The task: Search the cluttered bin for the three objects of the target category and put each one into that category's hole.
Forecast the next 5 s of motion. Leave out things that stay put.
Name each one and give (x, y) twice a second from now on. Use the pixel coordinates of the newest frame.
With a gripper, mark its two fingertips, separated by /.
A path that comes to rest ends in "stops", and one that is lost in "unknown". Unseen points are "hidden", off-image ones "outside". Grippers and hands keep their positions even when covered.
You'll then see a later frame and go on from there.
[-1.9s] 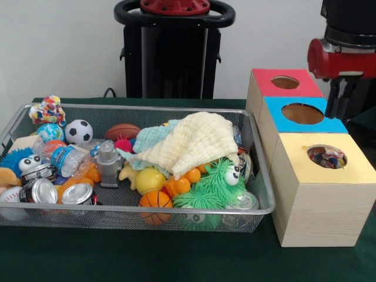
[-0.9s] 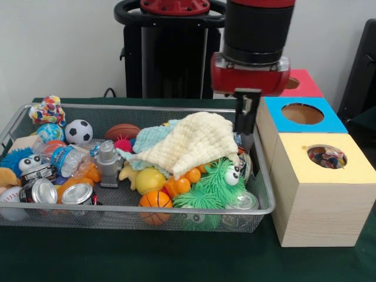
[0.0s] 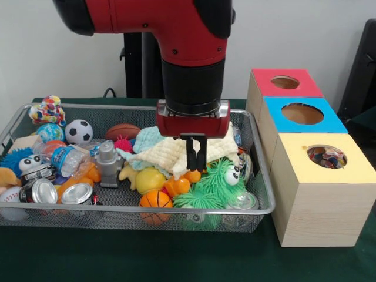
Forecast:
gripper: (193, 171)/(193, 171) (190, 166)/(190, 166) (185, 138)/(185, 138) (177, 127)/(177, 127) (191, 119)/(168, 125) (201, 118)/(173, 126) (188, 122)/(160, 129) (129, 119)/(99, 121) (91, 105)/(59, 102) (93, 132)/(64, 131) (94, 146)/(67, 147)

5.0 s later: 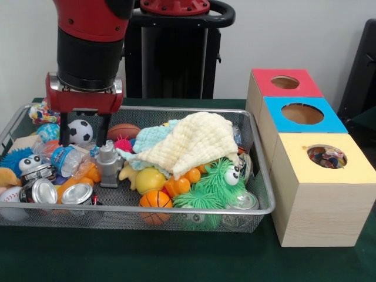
gripper: (94, 146)/(67, 147) (84, 141)/(57, 141) (55, 106)/(26, 104) (35, 68)/(6, 66) (34, 68)/(7, 66) (57, 81)/(31, 81) (64, 92)/(40, 93) (40, 100)/(14, 99) (54, 112)/(28, 112) (74, 124)/(50, 125) (66, 119)/(41, 120)

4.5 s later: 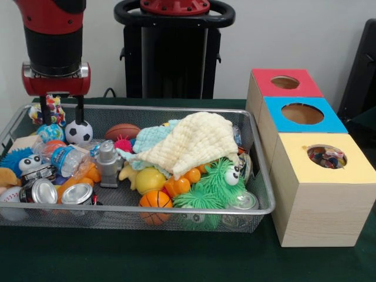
gripper: (74, 124)/(50, 126) (64, 118)/(39, 119) (47, 109)/(22, 108) (46, 110)/(21, 109) (50, 113)/(26, 113) (56, 112)/(33, 112) (64, 102)/(43, 102) (67, 101)/(45, 101) (60, 102)/(39, 102) (62, 110)/(41, 111) (76, 121)/(56, 123)

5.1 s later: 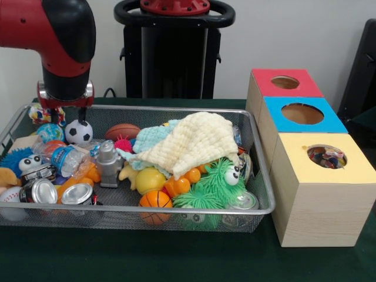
crumpled polka-dot paper: (48, 112) (47, 112) (48, 112) (48, 112) (51, 115) (53, 119) (54, 120) (61, 115) (72, 105) (107, 109) (151, 113)
gripper: (77, 122)/(57, 124) (73, 122)/(53, 124) (60, 117)/(40, 118) (49, 110)/(29, 110) (56, 113)/(37, 113) (60, 118)/(45, 119) (53, 119)/(53, 119) (59, 113)/(59, 113) (69, 97)/(69, 97) (93, 96)/(93, 96) (143, 106)/(143, 106)

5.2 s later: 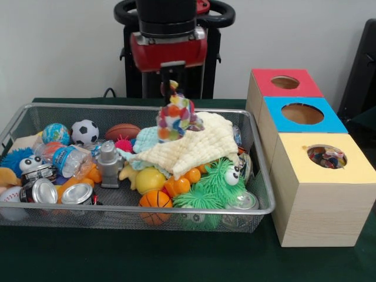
crumpled polka-dot paper: (177, 116) (224, 129) (246, 136) (247, 141) (249, 148) (261, 151) (262, 145) (252, 136) (248, 131) (258, 124) (276, 111)
gripper: (171, 109)/(171, 109) (216, 122)/(216, 122) (243, 130)/(243, 130) (240, 133)/(240, 133) (243, 141)/(243, 141) (260, 146)/(260, 146) (254, 136)/(254, 136) (248, 129)/(248, 129) (237, 126)/(237, 126) (255, 117)/(255, 117) (273, 103)/(273, 103)

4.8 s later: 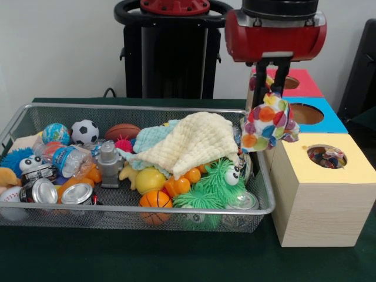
crumpled polka-dot paper: (269, 119) (287, 100) (310, 79) (328, 70) (333, 76) (326, 104) (324, 124) (308, 143) (291, 153) (281, 148) (309, 110)
gripper: (265, 110)/(265, 110) (279, 94)/(279, 94) (299, 70)/(299, 70) (318, 60)/(318, 60) (322, 71)/(322, 71) (321, 92)/(321, 92) (319, 113)/(319, 113) (307, 132)/(307, 132) (288, 145)/(288, 145) (279, 140)/(279, 140) (301, 105)/(301, 105)

